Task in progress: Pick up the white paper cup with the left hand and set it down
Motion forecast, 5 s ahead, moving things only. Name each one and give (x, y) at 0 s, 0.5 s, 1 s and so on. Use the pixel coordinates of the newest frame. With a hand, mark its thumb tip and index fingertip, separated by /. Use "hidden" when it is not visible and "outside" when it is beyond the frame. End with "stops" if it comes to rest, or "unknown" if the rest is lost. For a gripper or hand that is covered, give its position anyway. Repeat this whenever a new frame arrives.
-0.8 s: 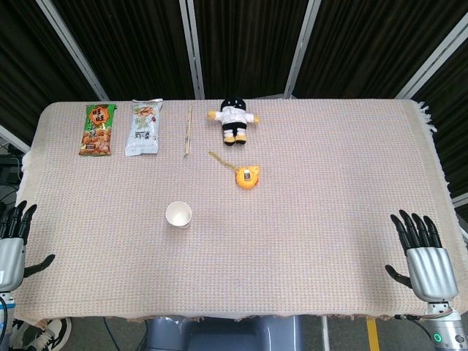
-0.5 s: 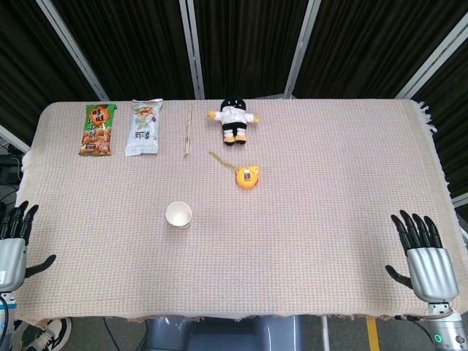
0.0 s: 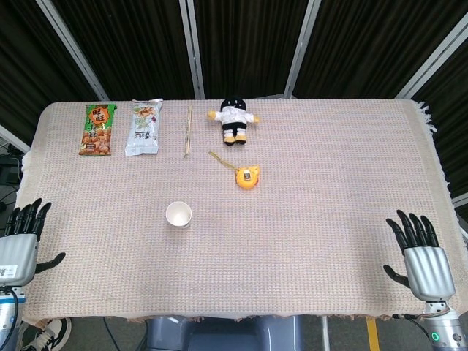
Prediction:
white paper cup: (179, 215) (179, 215) (179, 215) (179, 215) (180, 216) (171, 218) (155, 220) (149, 219) (149, 219) (157, 220) (179, 221)
left robot hand: (64, 254)/(50, 203) (105, 236)/(102, 186) (144, 231)/(148, 191) (171, 229)/(177, 194) (178, 226)/(183, 200) (169, 225)/(172, 207) (150, 228)/(152, 203) (146, 231)/(149, 193) (154, 235)/(159, 203) (166, 232)/(167, 209) (190, 232)/(188, 210)

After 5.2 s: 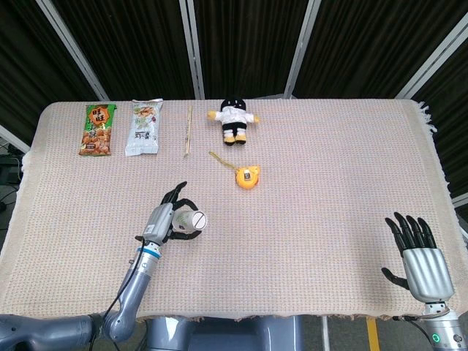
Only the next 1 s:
left robot hand: (200, 232)/(197, 210) (192, 236)/(190, 211) (169, 237)/(161, 190)

